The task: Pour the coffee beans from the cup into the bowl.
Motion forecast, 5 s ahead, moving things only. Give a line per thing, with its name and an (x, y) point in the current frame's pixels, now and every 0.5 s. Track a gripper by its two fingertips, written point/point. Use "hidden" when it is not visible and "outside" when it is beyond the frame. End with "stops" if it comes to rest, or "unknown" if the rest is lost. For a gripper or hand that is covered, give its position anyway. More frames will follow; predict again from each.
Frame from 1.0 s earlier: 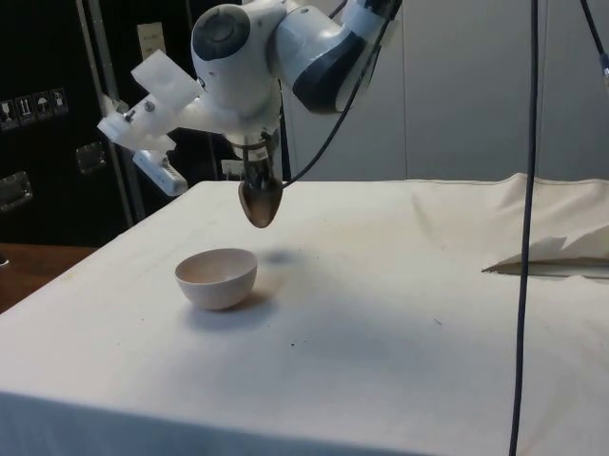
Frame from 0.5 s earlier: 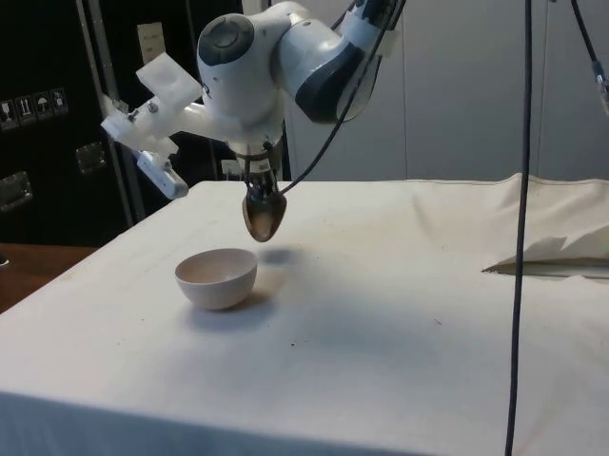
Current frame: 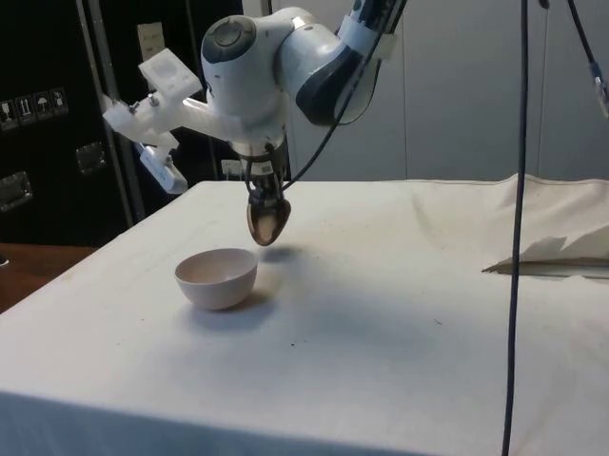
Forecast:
brown cup: (268, 220) (270, 202) (272, 194) (272, 194) (274, 199) (276, 206) (276, 213) (279, 216) (285, 218) (292, 229) (295, 236)
robot gripper: (268, 213)/(271, 207) (272, 194)/(275, 190) (275, 188)/(279, 184) (277, 188)/(282, 184) (282, 192)/(286, 188) (285, 198)/(290, 195) (287, 205)/(292, 203) (291, 208)/(296, 206) (297, 210)/(303, 208) (301, 218)/(311, 215) (298, 221)/(315, 218)

